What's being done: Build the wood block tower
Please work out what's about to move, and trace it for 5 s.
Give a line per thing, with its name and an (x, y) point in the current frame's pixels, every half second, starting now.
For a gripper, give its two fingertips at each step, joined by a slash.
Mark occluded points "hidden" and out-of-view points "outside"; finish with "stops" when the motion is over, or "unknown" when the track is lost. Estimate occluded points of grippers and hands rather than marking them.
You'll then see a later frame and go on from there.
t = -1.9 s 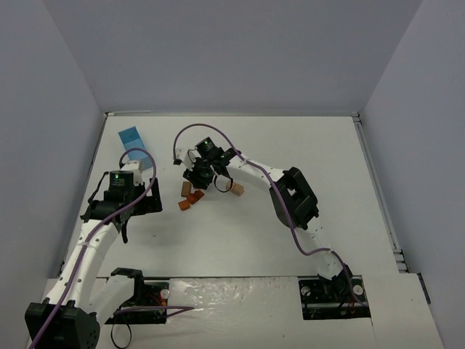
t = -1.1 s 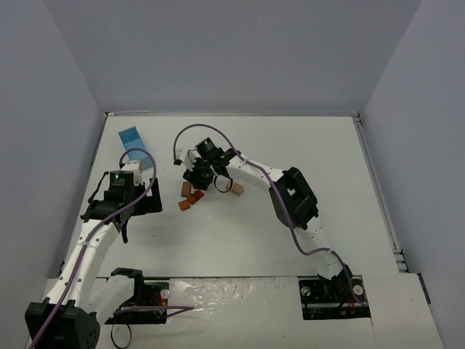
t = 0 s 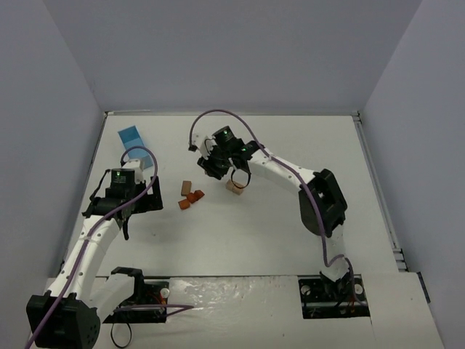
light wood cube: (210, 172) hidden hidden hidden hidden hidden hidden hidden hidden hidden (244, 193)
robot's right gripper: (209, 175)/(211, 170) (248, 200)/(252, 195) (251, 204)/(254, 200) (248, 204)/(253, 199) (248, 206)/(257, 197) (248, 201)/(254, 195) (249, 201)/(253, 197) (247, 199)/(250, 195) (245, 198)/(249, 194) (244, 198)/(247, 194) (242, 200)/(252, 190)

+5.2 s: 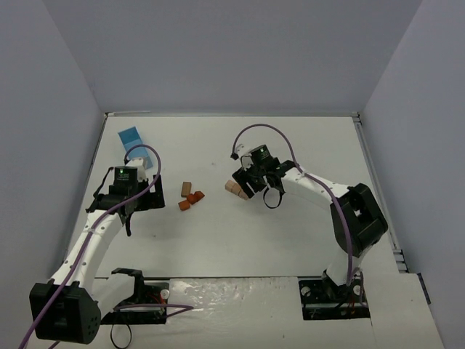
red-brown wood cylinder: hidden hidden hidden hidden hidden (236, 162) (230, 166) (231, 165) (231, 165) (230, 166) (226, 168)
robot's left gripper: (138, 203)/(162, 200) (139, 203)/(163, 200) (140, 203)/(163, 201) (142, 203)/(165, 201) (145, 202)/(168, 200) (169, 155)/(188, 153) (207, 159)/(223, 158) (221, 160)/(233, 159) (224, 162)/(234, 161) (230, 163)/(234, 162) (223, 163)/(228, 163)
robot's right gripper: (245, 191)/(256, 181) (273, 180)/(287, 176) (276, 185)/(287, 182) (276, 183)/(285, 180) (274, 180)/(278, 179) (232, 170)/(235, 165) (227, 172)/(229, 167) (228, 173)/(230, 167) (228, 173)/(230, 167) (228, 173)/(230, 167) (251, 178)/(267, 164)

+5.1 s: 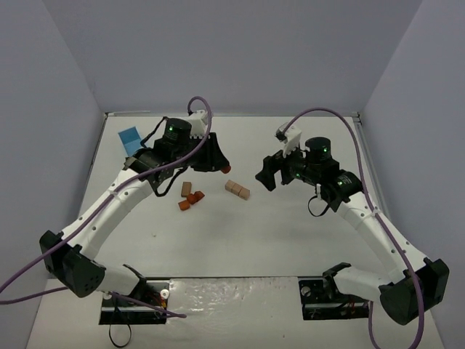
robot's left gripper: (223, 163)/(228, 164) (236, 182)/(241, 183) (248, 182)/(252, 184) (247, 183)/(252, 185) stops
robot's right gripper: (255, 177)/(272, 164) (286, 183)/(312, 180) (292, 183)/(318, 184) (292, 186)/(317, 188) stops

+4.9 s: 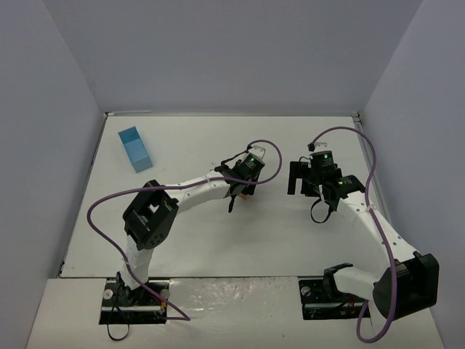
red-brown wood cylinder: hidden hidden hidden hidden (192, 198) (192, 198) (192, 198) (192, 198) hidden hidden (229, 169)
robot's left gripper: (244, 185)/(249, 186) (244, 185)/(249, 187) (243, 185)/(250, 187) (239, 182)/(249, 185) (201, 175)/(211, 175) (194, 193)/(198, 192) (191, 198)/(195, 197) (190, 203)/(196, 201) (190, 199)/(195, 198) (208, 175)/(213, 178) (226, 171)/(230, 176)
robot's right gripper: (290, 189)/(315, 190) (290, 189)/(315, 190) (290, 189)/(315, 190) (290, 189)/(315, 190) (289, 189)/(314, 190) (290, 188)/(315, 189) (291, 188)/(316, 189) (290, 190)/(315, 191) (288, 190)/(313, 191) (262, 161)/(279, 158) (233, 164)/(245, 159)

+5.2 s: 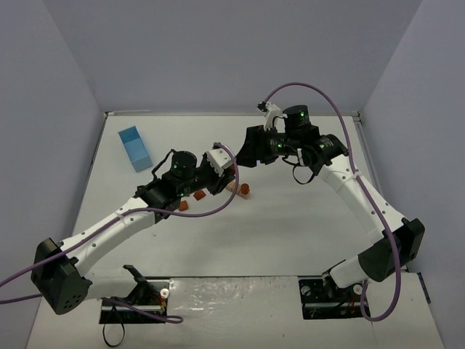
red-brown wood cylinder: (232, 169) hidden hidden hidden (246, 167) hidden hidden hidden hidden hidden hidden
robot's left gripper: (230, 171)/(234, 175) (233, 170)/(237, 175) (234, 168)/(238, 173) (235, 167)/(239, 172) (229, 166)/(239, 176) (179, 178)/(203, 181) (148, 193)/(172, 186) (146, 196)/(170, 192) (143, 192)/(167, 188) stops
robot's right gripper: (233, 163)/(244, 160) (232, 164)/(243, 161) (231, 166)/(240, 163) (233, 169)/(237, 167) (236, 169)/(240, 168) (251, 163)/(255, 161) (247, 175)/(251, 172) (244, 185)/(249, 182) stops

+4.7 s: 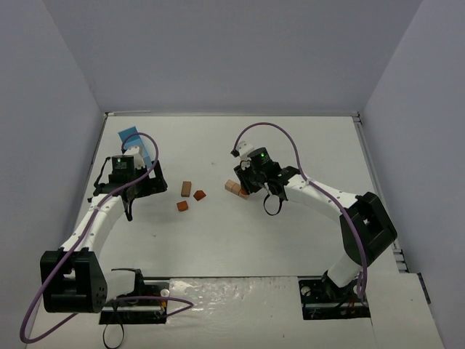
robot's left gripper: (143, 190)/(166, 185) (144, 190)/(167, 185) (144, 190)/(167, 185) (144, 190)/(167, 185) (145, 190)/(167, 185) (145, 190)/(168, 185) (145, 190)/(168, 185) (145, 190)/(168, 185) (160, 195)/(183, 192) (168, 187)/(189, 185) (178, 187)/(192, 186)
robot's right gripper: (243, 186)/(247, 183) (242, 187)/(247, 184) (242, 187)/(246, 184) (242, 187)/(246, 184) (242, 187)/(246, 184) (242, 188)/(246, 185) (241, 188)/(247, 184) (237, 191)/(251, 182) (253, 165)/(274, 156) (274, 175)/(297, 167) (280, 176)/(305, 168)

